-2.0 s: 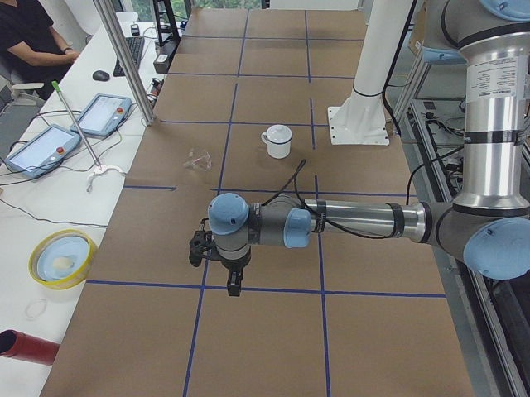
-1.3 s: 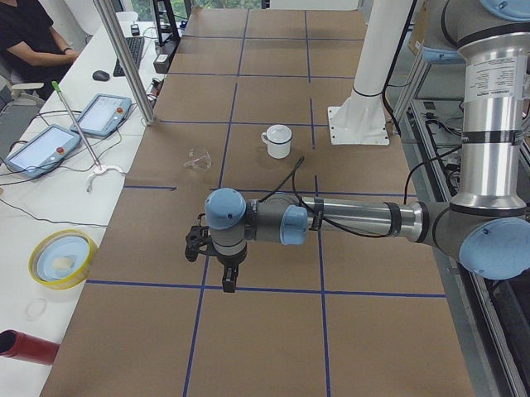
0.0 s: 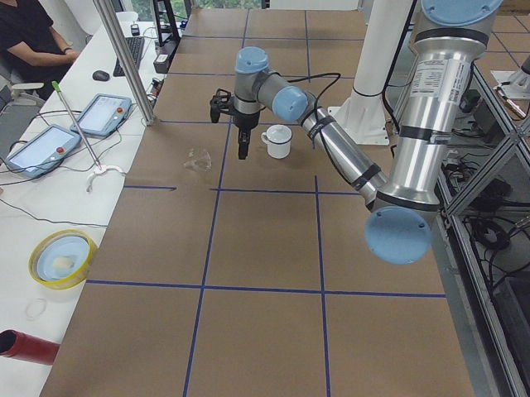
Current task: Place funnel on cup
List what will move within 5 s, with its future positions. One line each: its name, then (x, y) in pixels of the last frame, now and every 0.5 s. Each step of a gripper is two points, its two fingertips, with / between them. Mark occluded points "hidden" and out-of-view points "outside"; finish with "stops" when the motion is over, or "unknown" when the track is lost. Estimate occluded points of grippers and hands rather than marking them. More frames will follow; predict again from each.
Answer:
white round lid: (279, 132) (279, 132) (279, 132) (279, 132) (279, 132) (279, 132) (279, 132) (273, 142) (267, 153) (260, 165) (258, 173)
robot's left gripper: (243, 158)/(244, 138) (263, 132)/(263, 116) (279, 125)/(278, 111) (281, 130)/(280, 116) (280, 134)/(279, 121) (280, 134)/(279, 122) (279, 132)/(279, 126) (276, 125)/(275, 120) (265, 135)/(266, 129) (259, 162)/(260, 156) (257, 172)/(258, 166)

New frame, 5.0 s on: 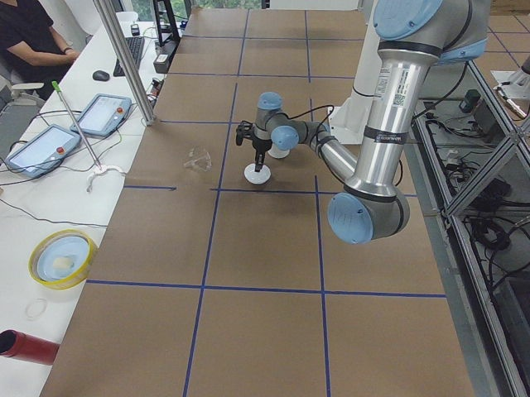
clear funnel: (199, 160) (199, 160) (199, 160) (199, 160) (199, 160) (199, 160) (200, 154) (202, 140) (205, 125) (229, 122) (258, 120)
robot's left gripper: (258, 172)/(258, 166) (257, 173)/(258, 160) (253, 162)/(251, 145) (232, 149)/(221, 133) (209, 152)/(198, 135) (201, 160)/(191, 143) (197, 159)/(190, 147) (189, 145)/(188, 143) (196, 117)/(196, 115) (233, 102)/(233, 100) (267, 112)/(267, 111)

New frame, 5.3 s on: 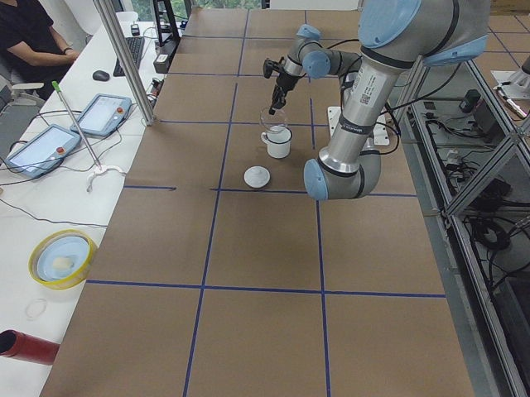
clear funnel: (274, 120) (276, 126) (278, 131) stops
robot's left gripper: (271, 115)/(271, 114) (274, 116)/(274, 115) (276, 121)/(276, 119) (275, 124)/(274, 115) (267, 115)/(267, 104) (237, 114)/(242, 101) (203, 138)/(213, 124) (200, 198)/(212, 177) (226, 267)/(237, 240) (235, 299)/(244, 269) (236, 302)/(245, 271)

